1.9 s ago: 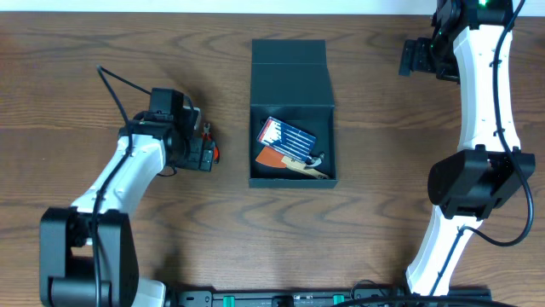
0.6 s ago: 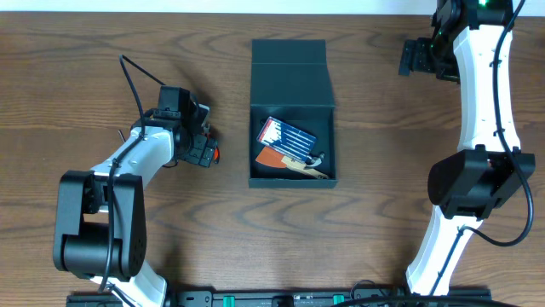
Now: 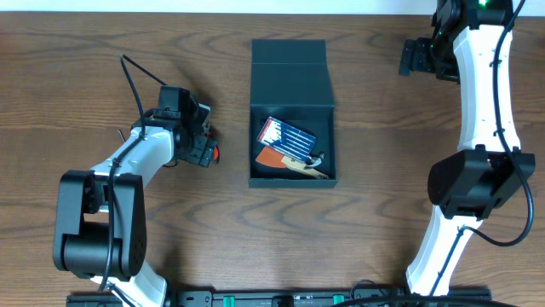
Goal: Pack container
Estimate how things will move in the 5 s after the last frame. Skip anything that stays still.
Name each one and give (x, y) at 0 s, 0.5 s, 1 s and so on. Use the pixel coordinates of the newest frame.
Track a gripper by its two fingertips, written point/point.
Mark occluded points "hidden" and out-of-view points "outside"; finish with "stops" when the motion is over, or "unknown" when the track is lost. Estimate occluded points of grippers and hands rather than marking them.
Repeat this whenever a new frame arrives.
red-handled pliers: (208, 145) (208, 145) (209, 144) (211, 143) (211, 142) (211, 142) (210, 143) (209, 144) (206, 138) (201, 121) (197, 105)
robot's left gripper: (177, 141)/(208, 153) (180, 141)/(209, 154) (182, 139)/(211, 152) (190, 140)/(218, 153) (193, 143)/(214, 154) (193, 142)/(210, 149) (195, 143)/(205, 147) (200, 145)/(201, 146) (200, 145)/(200, 145) (197, 134)/(198, 134) (192, 111)/(192, 111)

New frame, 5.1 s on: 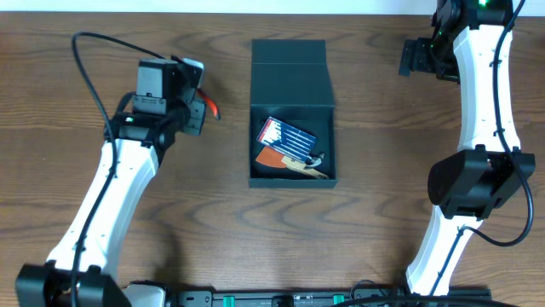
red-handled pliers: (196, 101) (233, 116) (270, 131) (287, 142) (291, 150) (289, 154) (284, 154) (281, 157) stops
robot's left gripper: (192, 102)/(192, 103) (234, 103)/(235, 104) (275, 123)/(276, 124) (287, 142)/(288, 142) (286, 149)/(287, 150) (284, 153)/(284, 153) (279, 151)/(279, 152) (274, 153)/(275, 154) (270, 149)/(279, 158) (267, 149)/(277, 159) (264, 136)/(275, 146)

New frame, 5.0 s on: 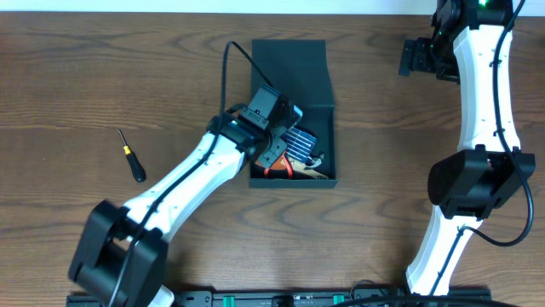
robot's left gripper: (264, 136)/(275, 146) (203, 110)/(228, 117) (115, 135)/(148, 129) (85, 159)/(114, 143) (108, 166)/(134, 151) (125, 167)/(149, 154) (123, 167)/(146, 154) (123, 170)/(146, 157) (125, 170)/(147, 158) (125, 170)/(147, 158) (125, 176)/(148, 163)

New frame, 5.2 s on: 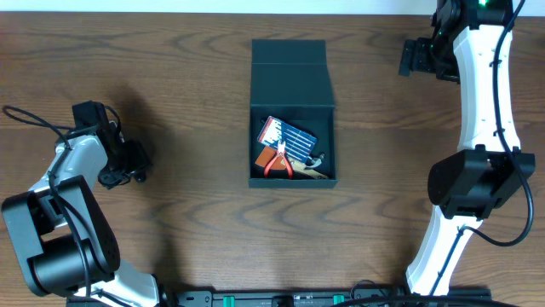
black and yellow screwdriver: (132, 157) (132, 157) (131, 157) (130, 158) (128, 158) (126, 159) (122, 150) (118, 134) (123, 96) (210, 85) (241, 100)
robot's left gripper: (125, 177)/(147, 164) (125, 177)/(147, 164) (124, 177)/(146, 165) (124, 176)/(141, 166) (126, 172)/(133, 168) (128, 170)/(131, 169) (131, 171)/(133, 170) (119, 143)/(122, 141) (137, 106)/(140, 105) (220, 93)/(223, 94) (269, 116)/(271, 119)

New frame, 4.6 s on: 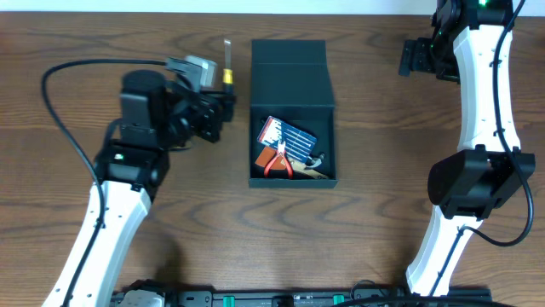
black and yellow screwdriver: (227, 83) (245, 104) (263, 125) (280, 147) (280, 150) (281, 154) (287, 167) stops
robot's left gripper: (234, 97)/(237, 99) (273, 122)/(275, 125) (278, 145)/(280, 147) (276, 154)/(277, 156) (271, 153)/(274, 154) (270, 150)/(279, 158) (269, 146)/(282, 156) (275, 110)/(293, 120) (235, 89)/(275, 88) (162, 110)/(206, 95) (154, 117)/(195, 101)
robot's right gripper: (408, 73)/(454, 80) (408, 73)/(454, 80) (408, 73)/(454, 80) (408, 73)/(454, 80) (408, 73)/(454, 80) (408, 73)/(454, 80) (408, 73)/(454, 80) (408, 73)/(454, 80) (408, 73)/(454, 80) (400, 62)/(444, 70) (408, 63)/(408, 63)

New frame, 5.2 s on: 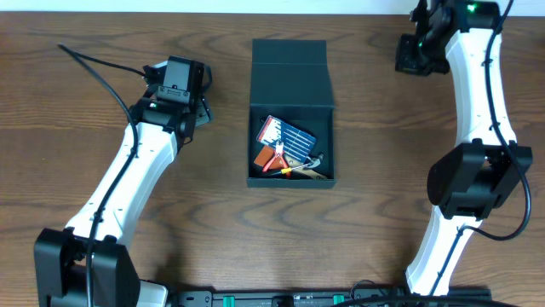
robot's left gripper: (164, 117)/(195, 105) (203, 103)/(204, 103) (210, 108)/(211, 107) (204, 108)/(205, 108) (211, 99)/(211, 99) (213, 100)/(214, 100) (215, 100)/(215, 100) (222, 104)/(222, 104) (226, 103)/(227, 103) stops
robot's right gripper: (404, 69)/(404, 69) (379, 96)/(379, 96) (377, 88)/(377, 88) (352, 104)/(352, 104) (361, 95)/(361, 95) (367, 90)/(367, 90) (358, 97)/(358, 97) (352, 89)/(352, 89) (338, 97)/(338, 97) (332, 102)/(332, 102) (330, 95)/(330, 95)

